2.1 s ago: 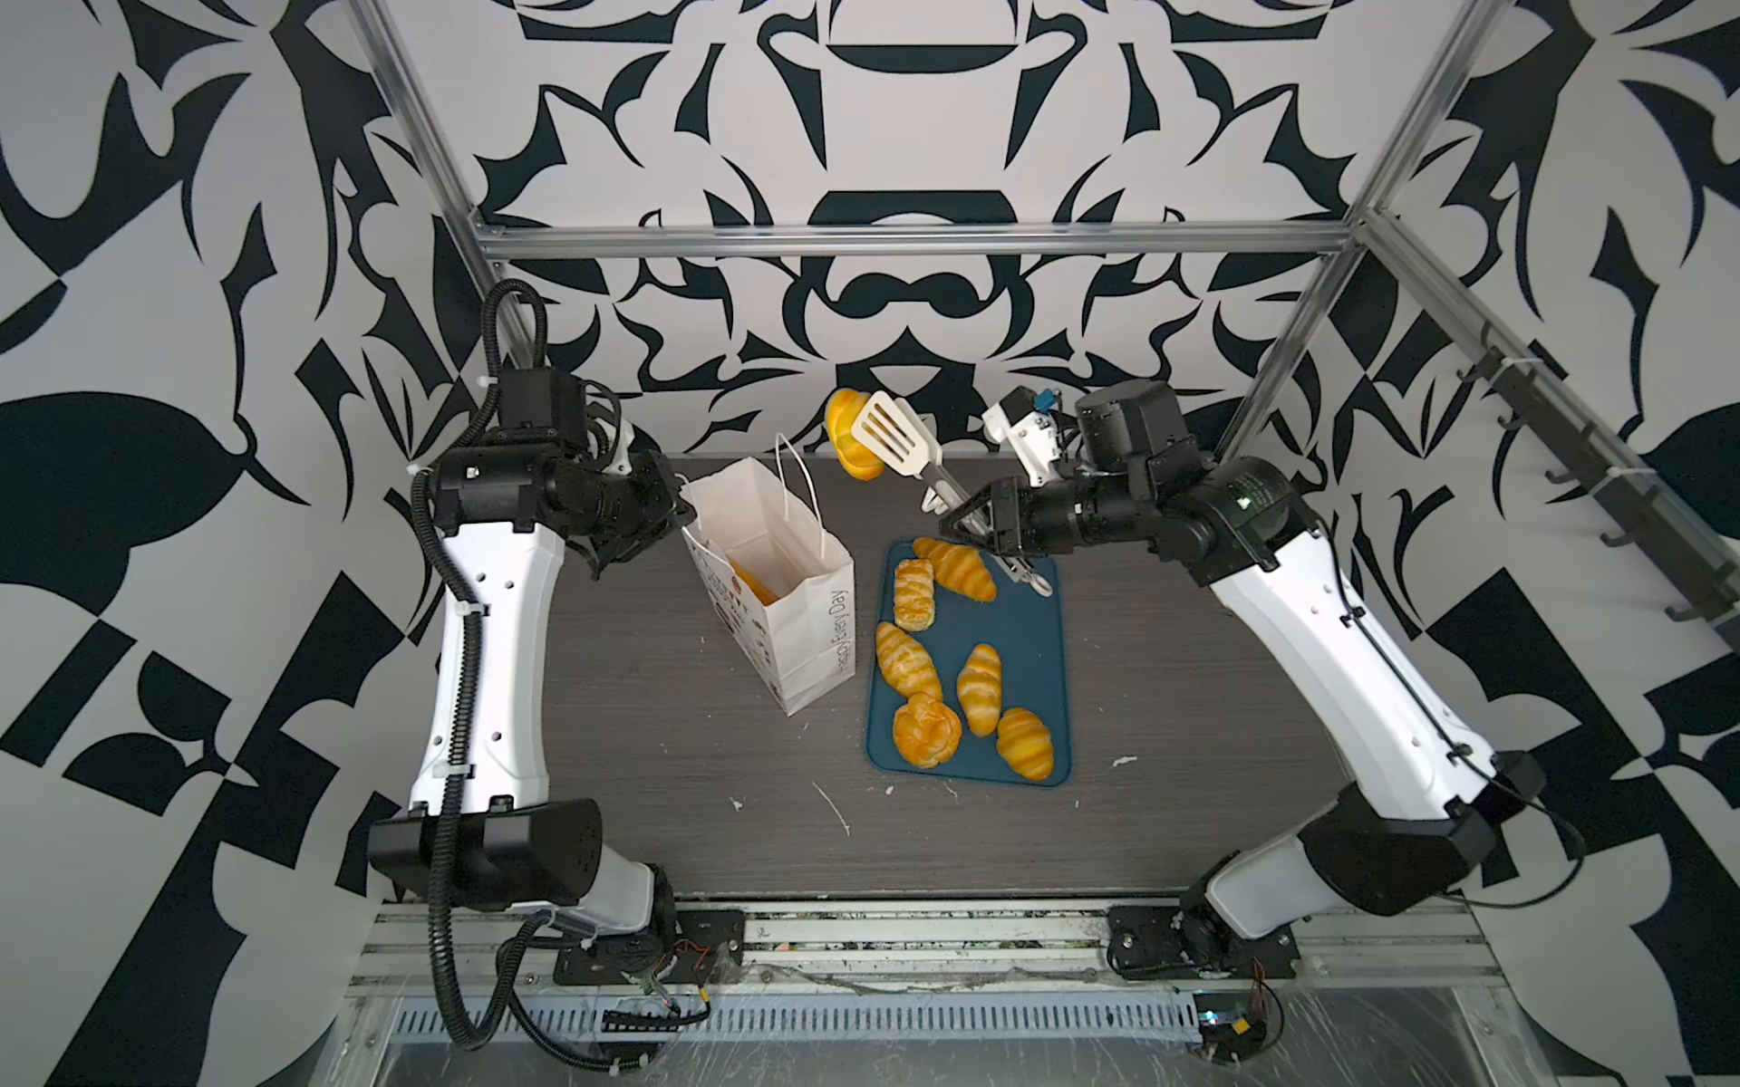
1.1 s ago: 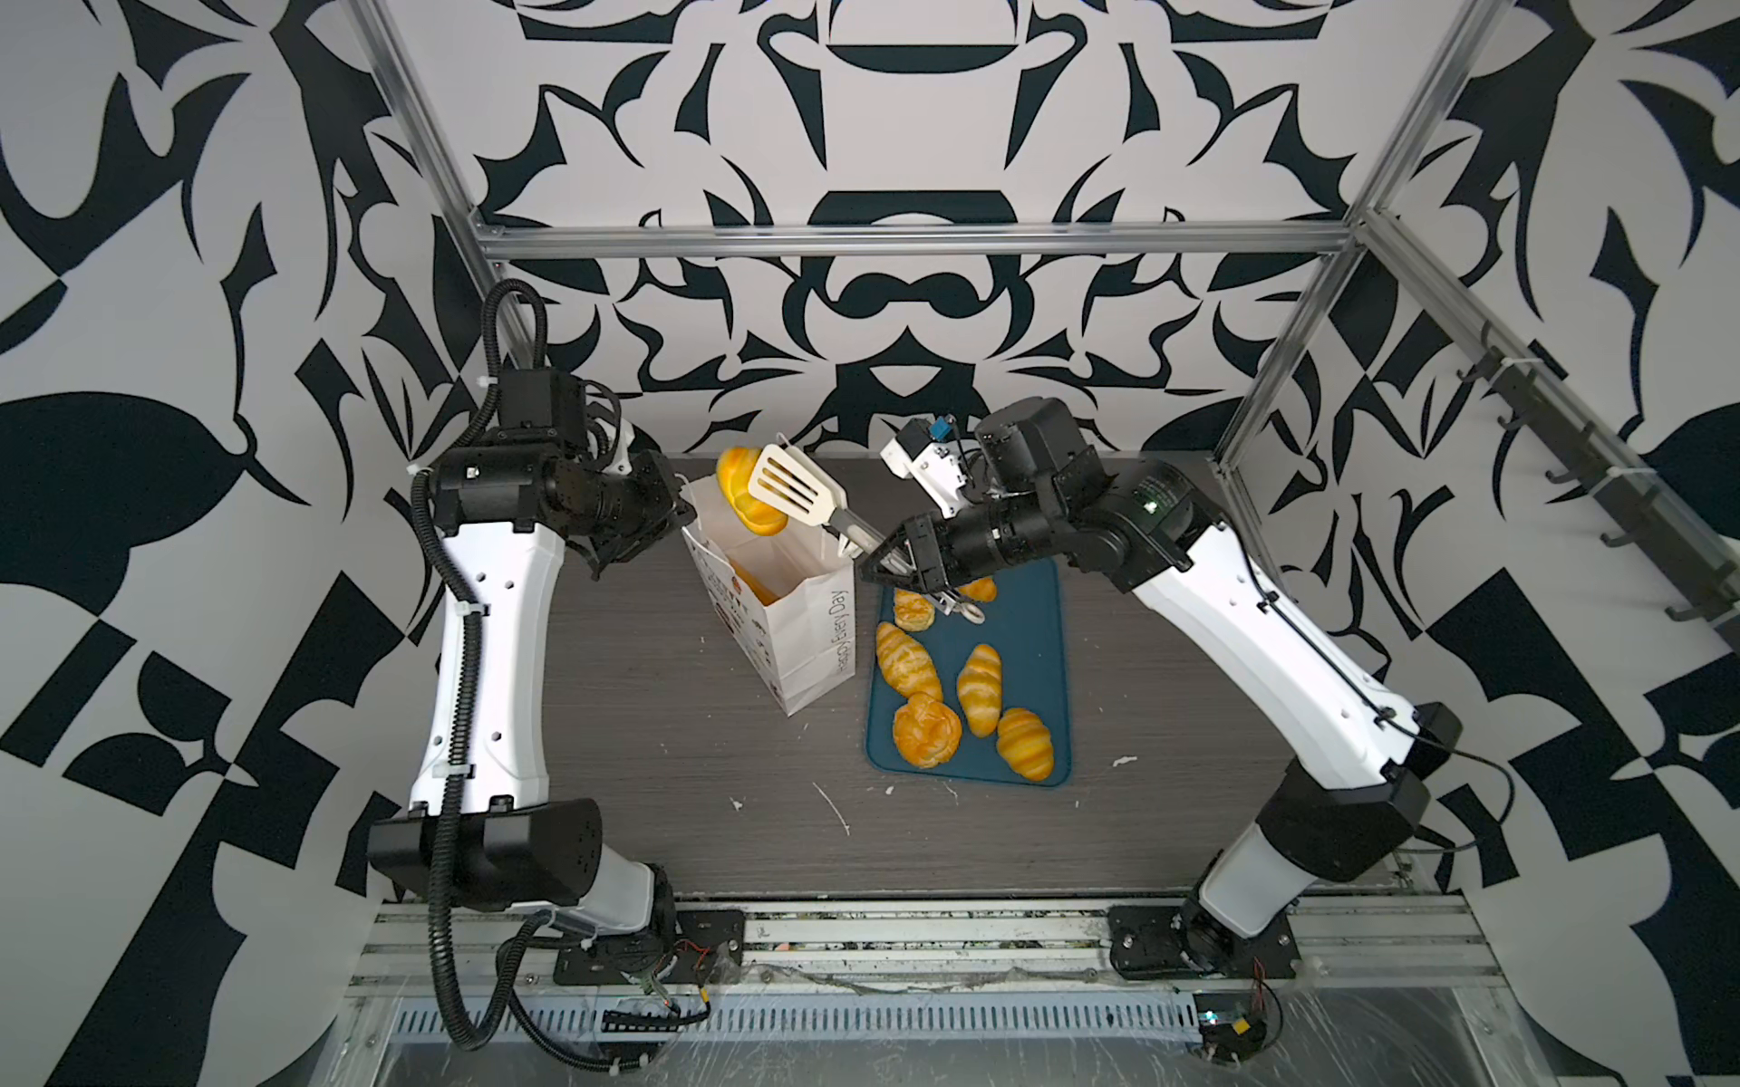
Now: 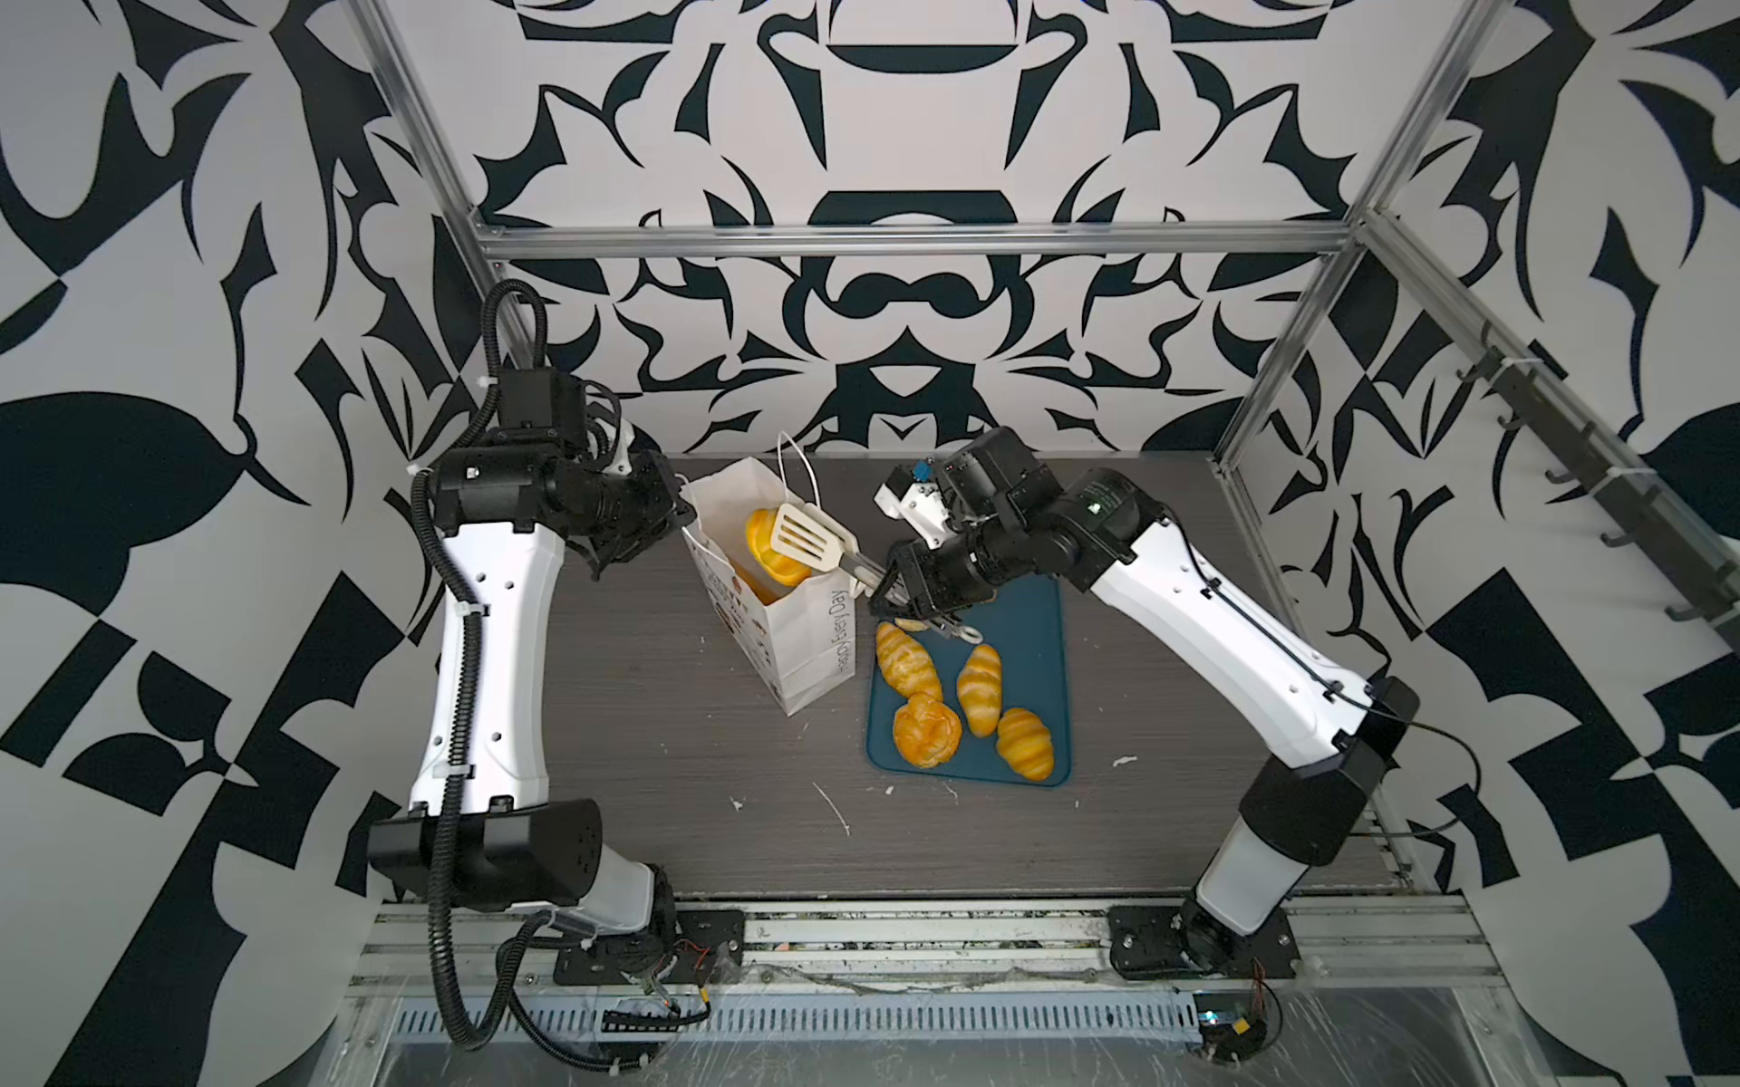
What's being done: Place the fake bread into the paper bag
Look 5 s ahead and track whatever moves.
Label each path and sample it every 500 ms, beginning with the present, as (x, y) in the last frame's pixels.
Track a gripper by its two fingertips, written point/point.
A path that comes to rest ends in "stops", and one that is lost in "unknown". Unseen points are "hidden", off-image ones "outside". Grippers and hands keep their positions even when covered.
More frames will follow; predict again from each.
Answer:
robot's right gripper: (870, 609)/(888, 605) (867, 610)/(889, 605) (866, 608)/(891, 602) (871, 589)/(893, 584) (896, 537)/(918, 533) (984, 485)/(1006, 488) (1005, 508)/(1026, 514) (1023, 563)/(1046, 568) (1032, 603)/(1057, 609) (1031, 618)/(1057, 624) (1036, 622)/(1063, 626)

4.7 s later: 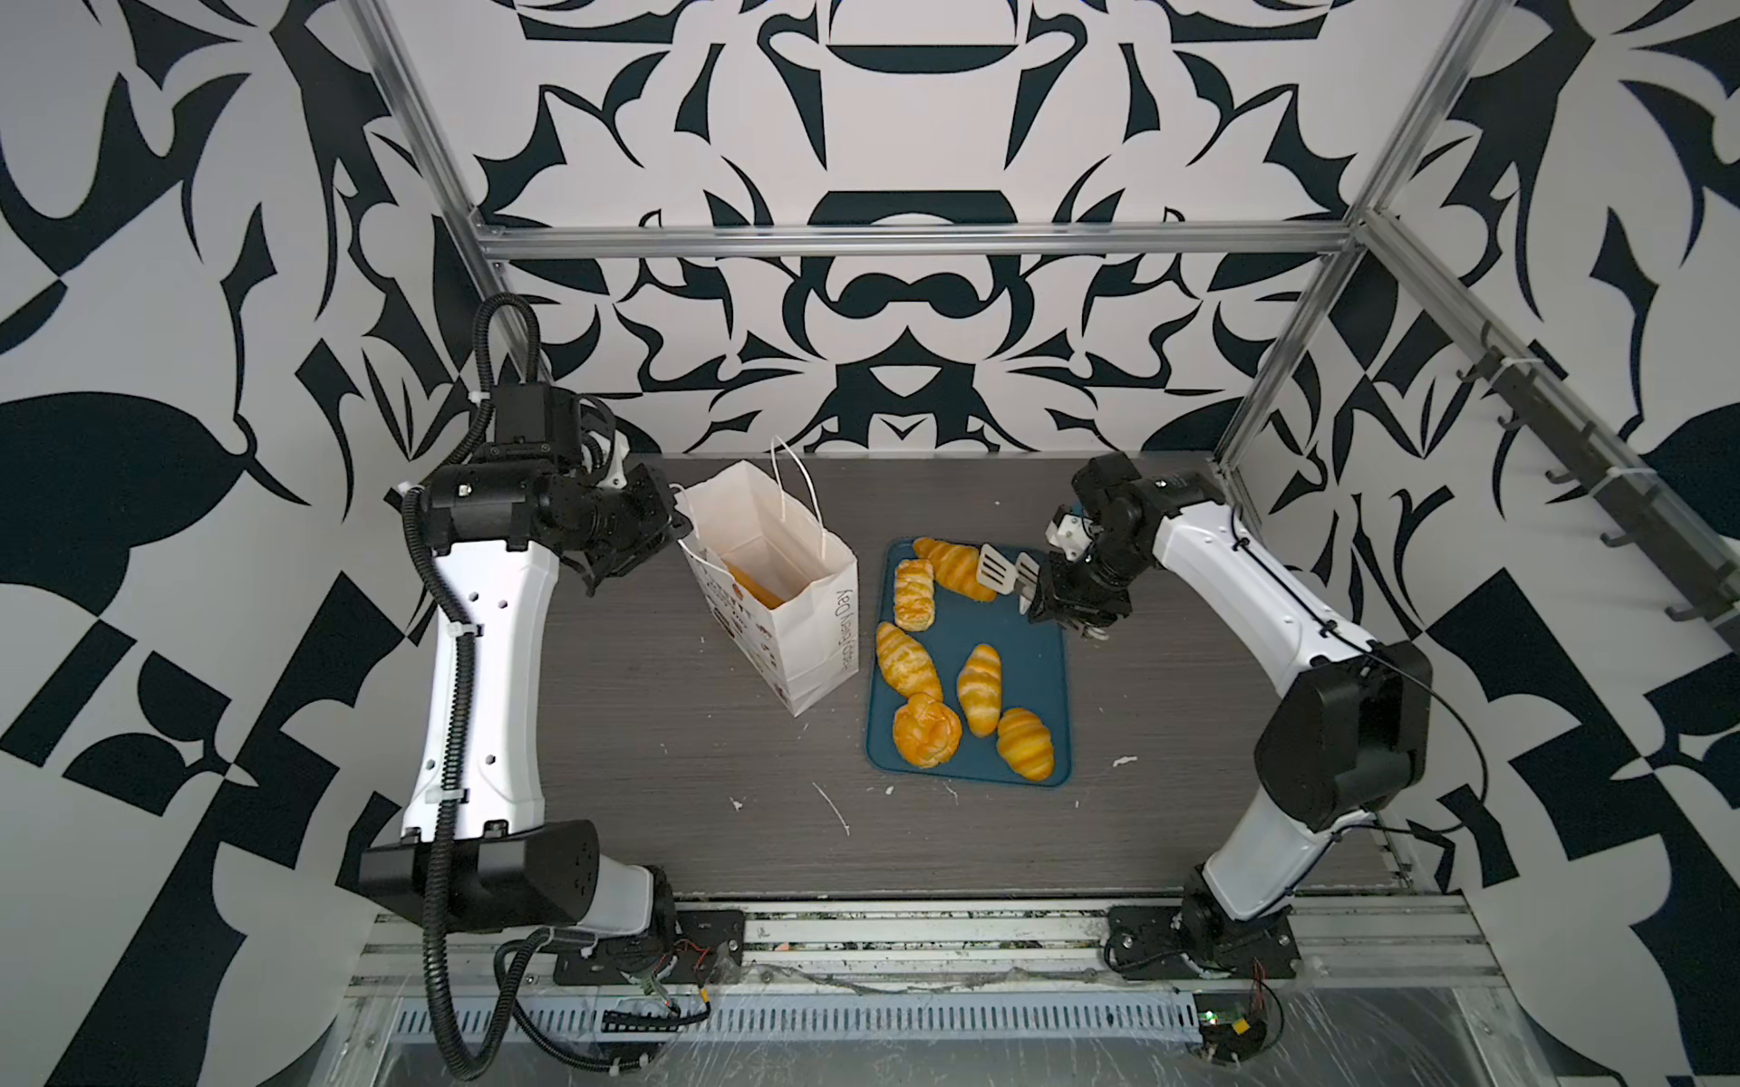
golden croissant: (957, 568) (957, 568) (957, 568) (957, 568) (957, 568) (955, 566) (959, 561) (969, 536) (967, 498) (936, 461) (902, 404)
robot's right gripper: (1031, 619)/(1058, 625) (1035, 614)/(1063, 616) (1020, 624)/(1048, 620) (1016, 623)/(1046, 618) (1011, 621)/(1041, 614) (1010, 620)/(1037, 614) (1016, 618)/(1034, 614) (1034, 613)/(1049, 609) (1048, 588)/(1064, 585) (1023, 578)/(1040, 574) (994, 535)/(1012, 530)

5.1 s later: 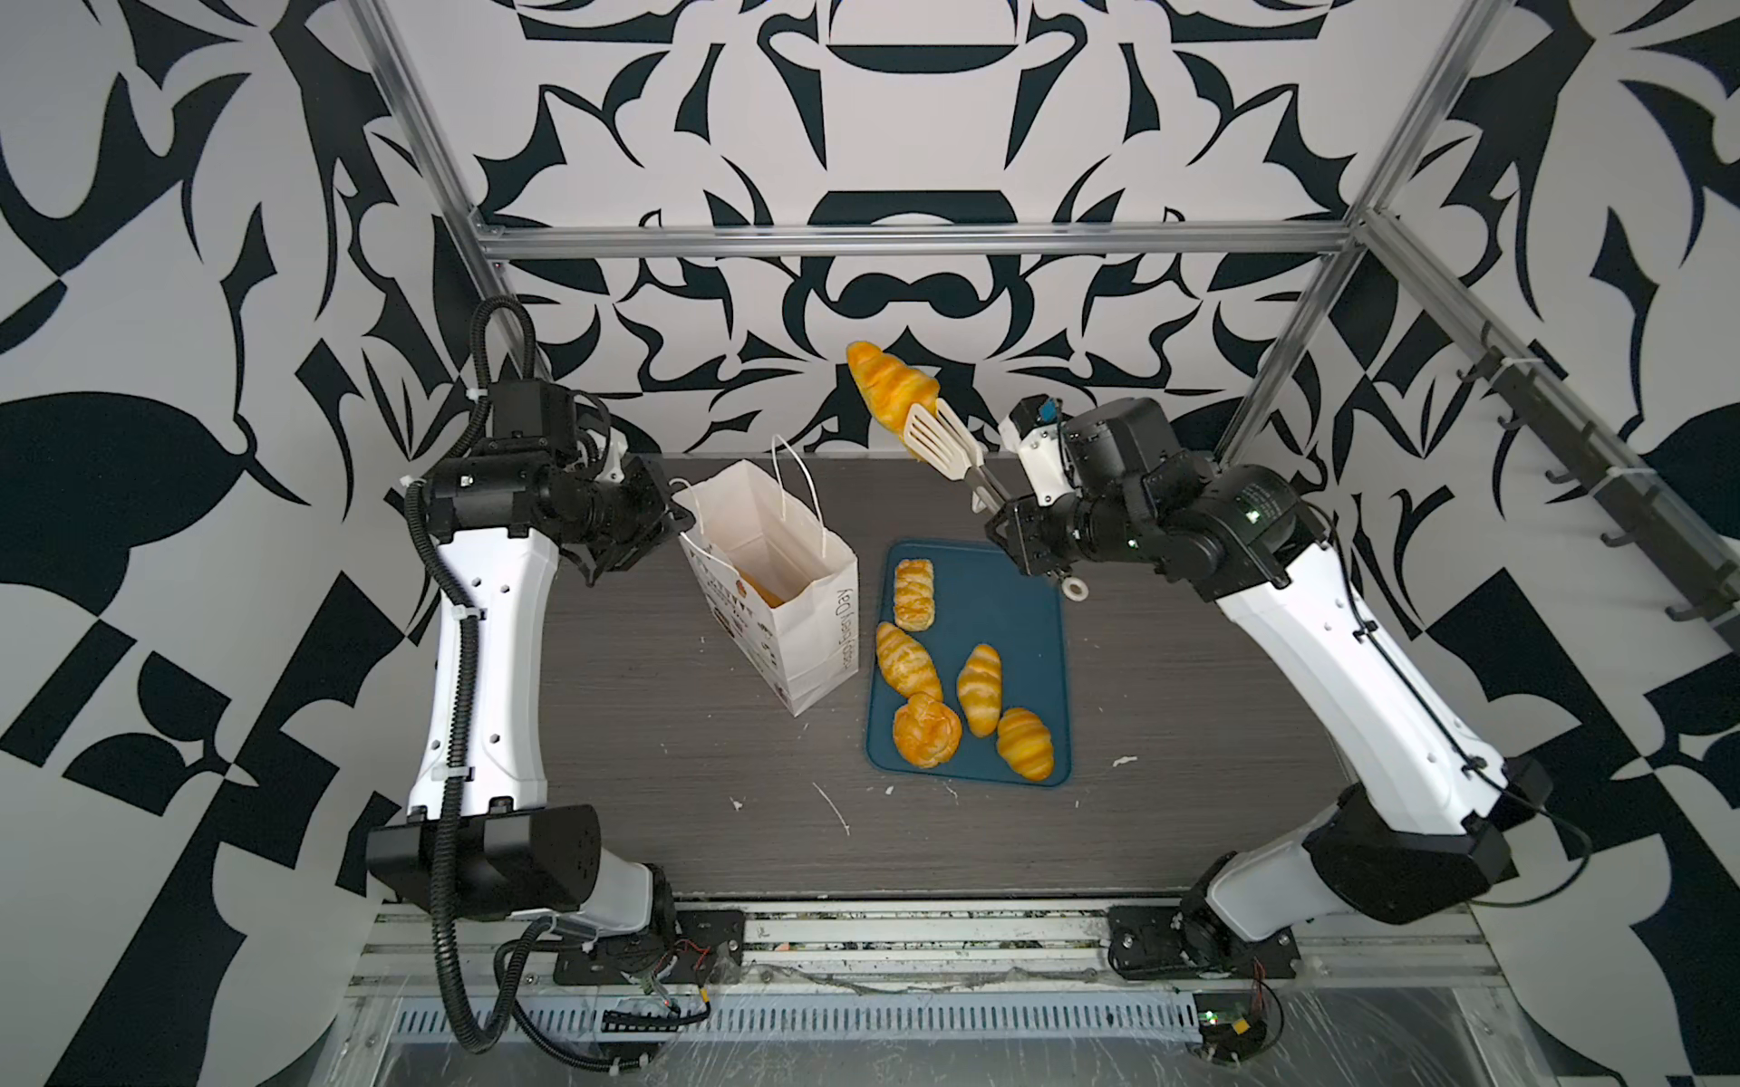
golden croissant: (895, 391) (851, 383) (783, 408) (769, 446) (756, 485) (755, 513) (763, 535) (772, 557) stops
robot's right gripper: (988, 530)/(1006, 524) (956, 530)/(974, 524) (906, 552)/(924, 544) (872, 575)/(889, 566) (871, 607)/(887, 599) (873, 620)/(889, 612) (872, 627)/(892, 618) (870, 628)/(893, 616) (868, 600)/(892, 588) (871, 569)/(896, 556) (903, 539)/(930, 528)

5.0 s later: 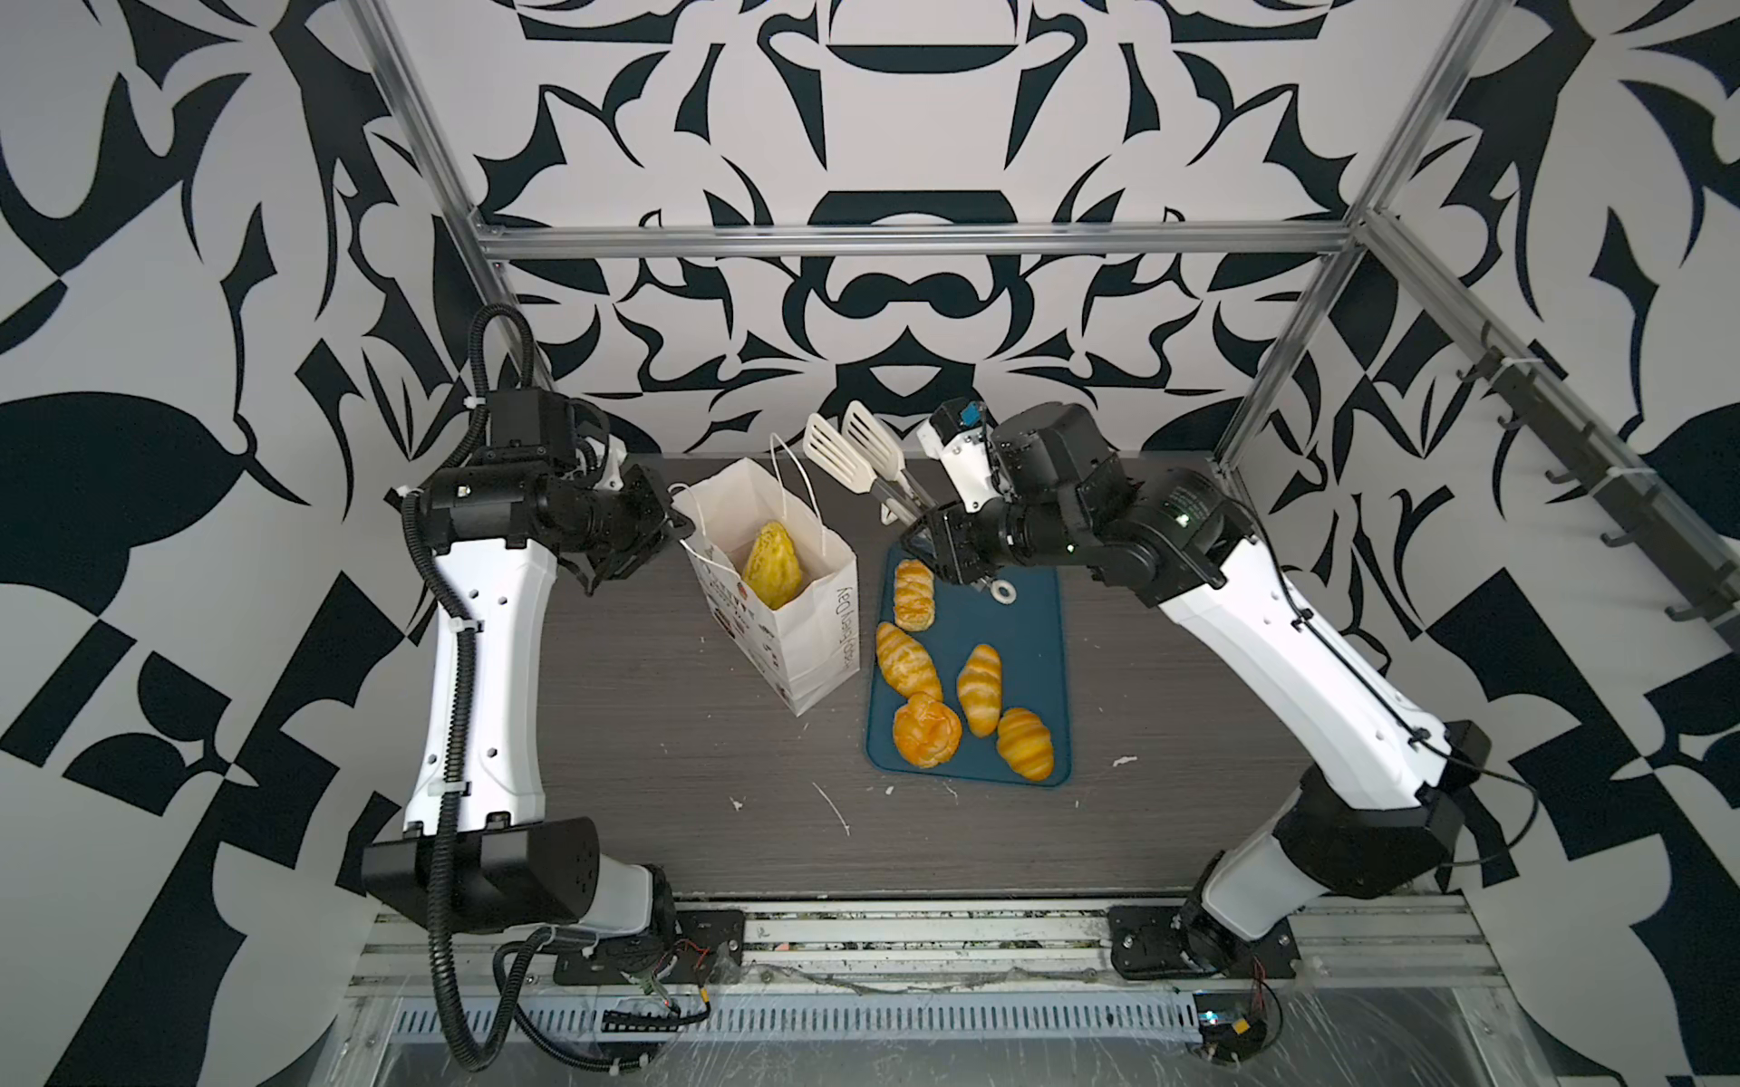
robot's right gripper: (903, 539)/(930, 528) (970, 509)/(998, 506) (967, 536)/(995, 537) (962, 558)/(989, 559) (953, 573)/(980, 575) (950, 605)/(979, 608) (951, 626)/(980, 629) (943, 637)/(972, 639) (937, 644)/(966, 646) stops

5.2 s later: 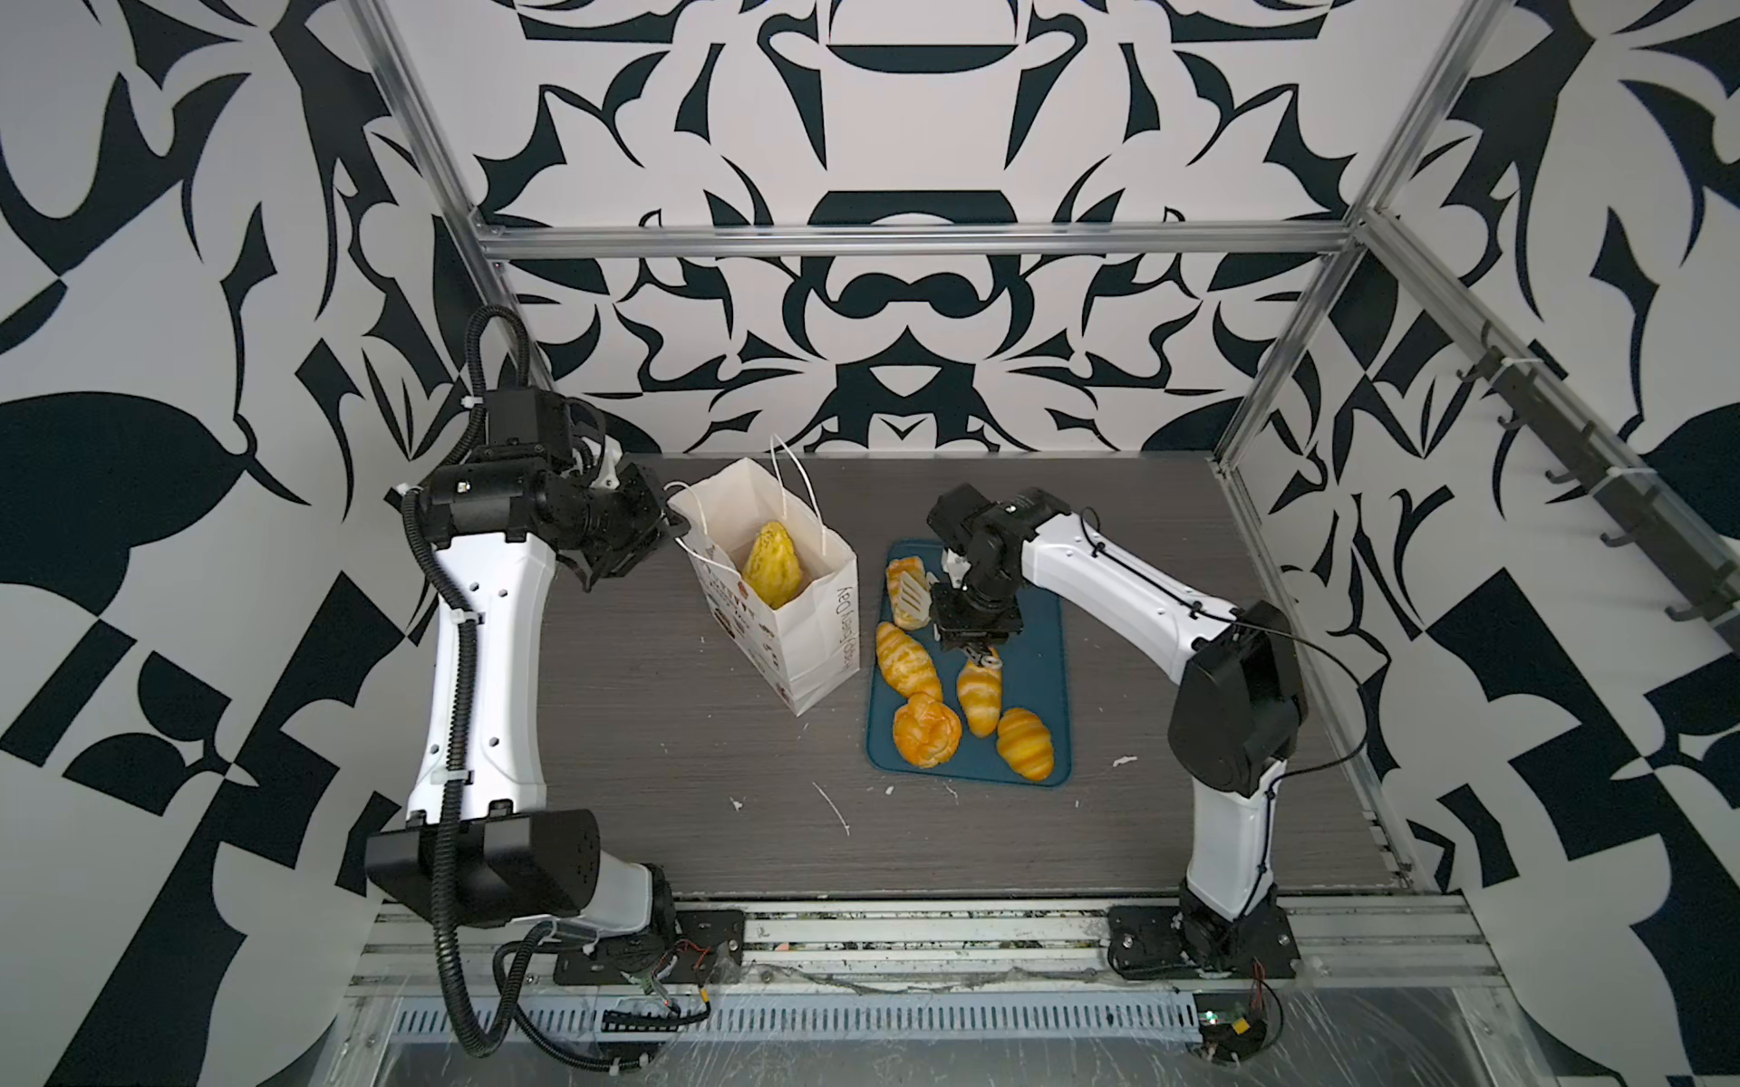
rectangular pastry: (908, 590) (944, 590) (956, 596) (965, 601) (965, 601) (965, 601) (965, 601) (965, 601) (963, 596) (960, 569) (951, 514)
robot's right gripper: (946, 646)/(967, 646) (998, 642)/(1018, 643) (1001, 654)/(1026, 654) (999, 643)/(1029, 645) (987, 643)/(1017, 647) (982, 644)/(1014, 649) (979, 651)/(1011, 655) (975, 656)/(1007, 660) (975, 651)/(999, 653) (986, 638)/(1006, 639) (986, 607)/(1005, 608)

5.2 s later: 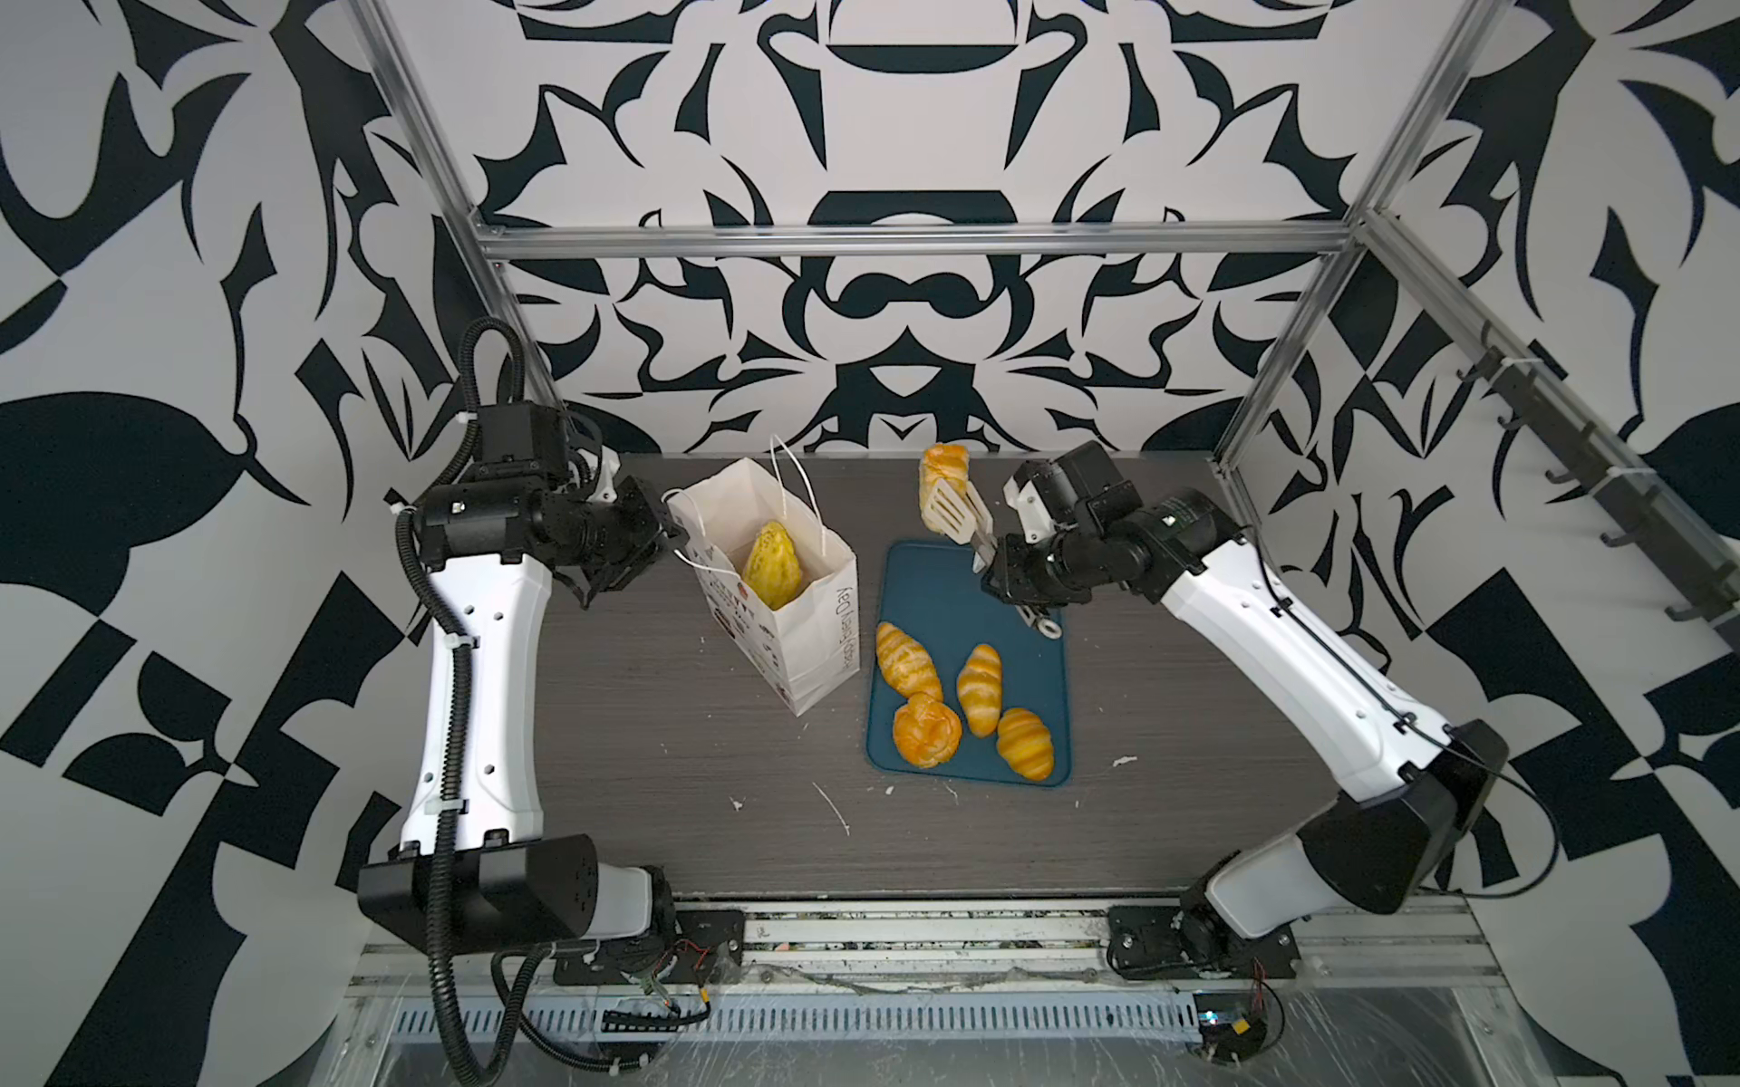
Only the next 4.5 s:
rectangular pastry: (946, 486) (908, 446) (865, 408) (802, 406) (741, 417) (726, 453) (728, 487) (744, 504) (729, 529) (729, 549)
robot's right gripper: (983, 585)/(1002, 587) (960, 564)/(978, 563) (929, 544)/(948, 539) (887, 541)/(907, 534) (832, 557)/(852, 548) (814, 575)/(833, 566) (810, 590)/(828, 583) (817, 604)/(840, 596) (810, 598)/(838, 588) (810, 586)/(835, 577)

